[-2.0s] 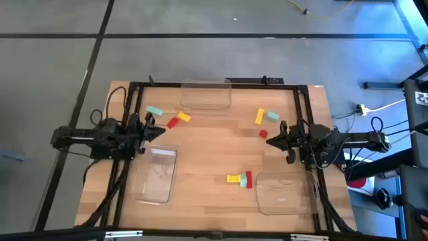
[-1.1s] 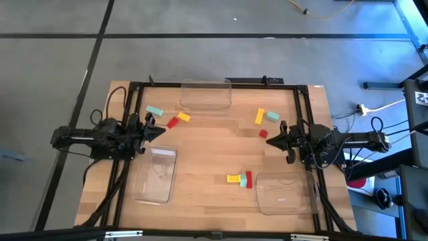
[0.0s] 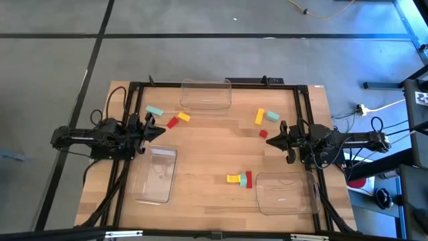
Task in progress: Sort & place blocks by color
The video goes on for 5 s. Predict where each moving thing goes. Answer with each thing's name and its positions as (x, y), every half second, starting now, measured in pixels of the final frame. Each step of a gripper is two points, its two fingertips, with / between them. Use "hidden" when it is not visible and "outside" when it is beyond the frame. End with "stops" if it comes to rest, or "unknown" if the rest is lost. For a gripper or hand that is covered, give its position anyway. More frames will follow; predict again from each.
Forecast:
robot's right gripper: (266, 142)/(266, 142) (266, 142)/(266, 142) (266, 142)/(266, 142) (266, 142)/(266, 142) (266, 142)/(266, 142) (266, 142)/(266, 142) (266, 142)/(266, 142) (300, 113)/(300, 113) (270, 108)/(270, 107) (268, 116)/(277, 111) (270, 121)/(277, 114)

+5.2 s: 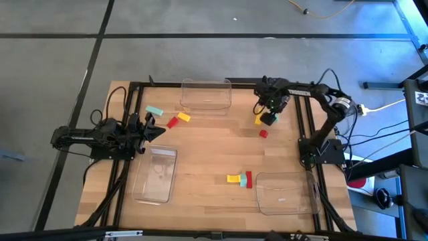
short teal block: (272, 116) (272, 116) hidden (240, 120) (234, 125) (231, 131) (230, 132) (230, 131) (230, 131) (230, 134) (243, 154)
robot's left gripper: (166, 131)/(166, 131) (166, 131)/(166, 131) (166, 131)/(166, 131) (166, 131)/(166, 131) (166, 131)/(166, 131) (166, 131)/(166, 131) (166, 129)/(166, 129) (163, 118)/(163, 118) (182, 116)/(182, 123) (197, 123)/(196, 132) (197, 122)/(197, 131)
robot's right gripper: (272, 120)/(278, 112) (272, 122)/(276, 115) (271, 119)/(274, 115) (241, 121)/(244, 118) (229, 133)/(231, 129) (229, 138)/(230, 133) (228, 138)/(228, 133) (227, 137)/(228, 132) (227, 136)/(227, 131) (227, 137)/(227, 132) (242, 159)/(241, 155)

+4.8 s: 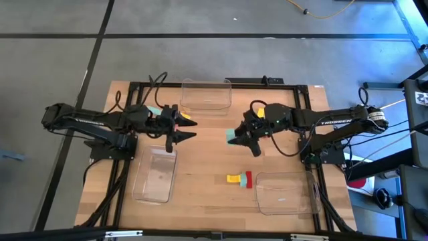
short teal block: (231, 136) (261, 181) (282, 194) hidden (280, 195) stops
robot's left gripper: (197, 124)/(197, 133) (197, 122)/(197, 131) (197, 120)/(197, 129) (197, 120)/(197, 129) (197, 120)/(197, 129) (196, 119)/(197, 128) (195, 117)/(195, 126) (195, 117)/(195, 126) (195, 117)/(195, 126) (183, 98)/(188, 105) (160, 104)/(161, 113)
robot's right gripper: (229, 144)/(229, 139) (263, 189)/(262, 184) (284, 201)/(287, 197) (282, 196)/(286, 192) (286, 211)/(293, 198) (243, 166)/(245, 147) (230, 139)/(234, 122) (228, 139)/(227, 121) stops

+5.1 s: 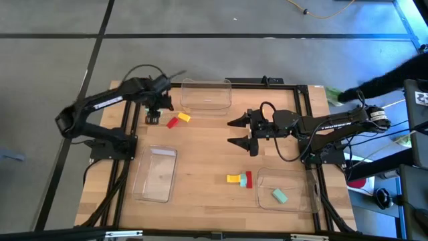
long teal block: (154, 110) hidden hidden (154, 111) (153, 111) hidden (161, 81) (183, 103) (194, 120) (195, 125) (204, 129)
robot's left gripper: (159, 106)/(158, 115) (160, 111)/(157, 118) (160, 110)/(157, 117) (160, 113)/(157, 118) (159, 112)/(158, 116) (164, 86)/(165, 91) (163, 77)/(166, 81) (185, 95)/(187, 99) (193, 115)/(193, 120) (193, 116)/(193, 121) (205, 124)/(205, 129)

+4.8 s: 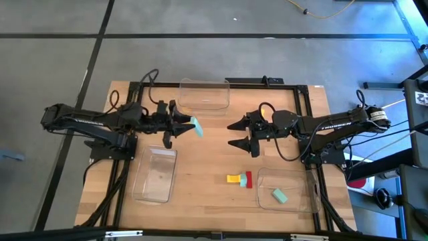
long teal block: (197, 127) (215, 133) (217, 132) (217, 131) (234, 125) (245, 121) (245, 121) (245, 121) (245, 121) (246, 129) (267, 167)
robot's left gripper: (196, 120)/(196, 125) (216, 126)/(216, 131) (217, 126)/(218, 131) (217, 125)/(217, 132) (196, 113)/(196, 124) (186, 112)/(186, 122) stops
robot's right gripper: (228, 142)/(227, 128) (218, 143)/(219, 128) (214, 141)/(215, 130) (215, 139)/(216, 134) (236, 134)/(237, 128) (244, 130)/(244, 124) (243, 130)/(244, 124) (243, 130)/(244, 124) (243, 130)/(244, 125) (246, 142)/(245, 137) (268, 184)/(267, 179)

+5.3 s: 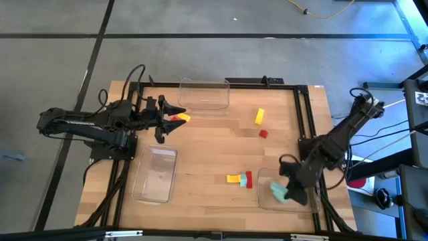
long teal block: (280, 189) (286, 195) hidden hidden hidden (290, 189) stops
robot's right gripper: (286, 199)/(286, 194) (292, 203)/(295, 198) (291, 200)/(293, 194) (290, 203)/(295, 191) (291, 201)/(294, 188) (264, 152)/(269, 142) (254, 141)/(260, 131) (248, 129)/(257, 124) (262, 135)/(269, 125) (261, 142)/(266, 131) (261, 141)/(266, 131)

